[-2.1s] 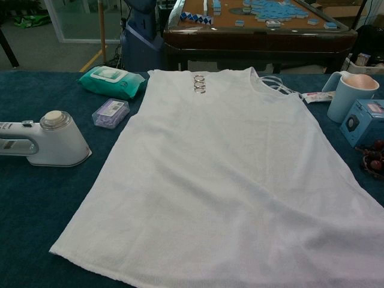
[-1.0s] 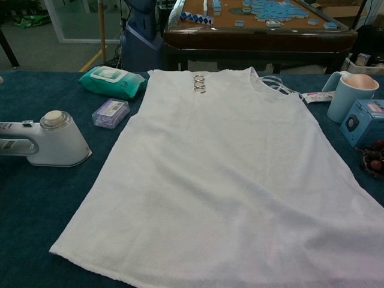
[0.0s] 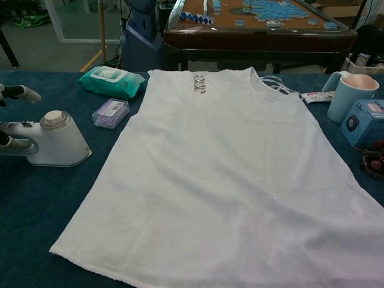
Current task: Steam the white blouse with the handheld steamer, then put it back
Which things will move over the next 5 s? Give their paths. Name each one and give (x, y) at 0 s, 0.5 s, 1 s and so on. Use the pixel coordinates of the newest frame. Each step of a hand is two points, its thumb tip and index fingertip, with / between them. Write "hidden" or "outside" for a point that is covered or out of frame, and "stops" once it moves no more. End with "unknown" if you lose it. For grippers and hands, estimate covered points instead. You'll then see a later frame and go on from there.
white handheld steamer: (44, 140) (44, 140) (46, 138) (55, 138) (63, 131) (73, 117) (106, 121) (143, 142) (165, 161) (172, 169) (169, 160)
left robot hand: (28, 145)/(40, 100) (28, 143)/(38, 109) (32, 141)/(41, 119) (42, 141)/(50, 121) (48, 135)/(56, 113) (55, 123)/(64, 97) (86, 120)/(95, 95) (122, 138)/(130, 114) (145, 155)/(152, 132) (152, 161)/(159, 139) (149, 153)/(156, 130)
right robot hand: outside outside outside outside outside outside (361, 217)/(304, 188) (349, 226)/(297, 198) (340, 231)/(291, 205) (337, 231)/(290, 205) (336, 230)/(289, 204)

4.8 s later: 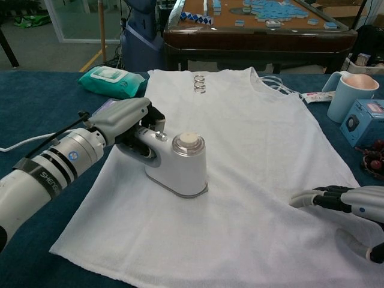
white handheld steamer: (172, 162) (166, 156) (163, 174) (156, 193) (161, 171) (164, 153) (163, 147) (160, 159) (157, 174) (145, 187) (129, 199)
left robot hand: (151, 155)/(158, 133) (146, 149)/(153, 127) (143, 165)/(153, 143) (135, 183)/(148, 159) (138, 161)/(151, 137) (144, 145)/(153, 123) (146, 141)/(152, 119) (141, 152)/(148, 130) (137, 166)/(148, 143) (124, 178)/(138, 156) (103, 192)/(119, 171)
right robot hand: (337, 230)/(290, 205) (334, 230)/(287, 204) (335, 233)/(287, 206) (336, 236)/(288, 207) (336, 236)/(288, 208) (335, 236)/(287, 207) (334, 235)/(286, 207) (333, 236)/(286, 207) (333, 237)/(286, 208) (333, 239)/(286, 208) (333, 241)/(286, 209)

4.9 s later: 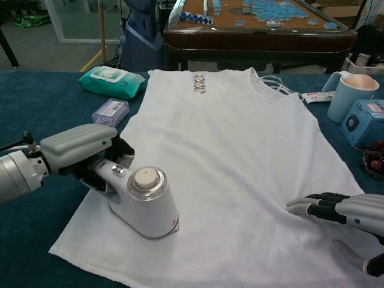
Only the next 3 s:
white handheld steamer: (133, 196) (113, 211) (96, 151) (70, 134) (61, 136) (58, 139) (59, 140)
left robot hand: (108, 190)/(124, 169) (83, 202)/(103, 179) (70, 148)/(83, 125) (50, 134)/(59, 113) (42, 137)/(61, 112) (38, 142)/(60, 99) (19, 139)/(35, 79)
right robot hand: (333, 241)/(286, 209) (335, 241)/(287, 209) (340, 229)/(290, 163) (371, 164)/(323, 81) (380, 154)/(341, 72) (383, 148)/(352, 65) outside

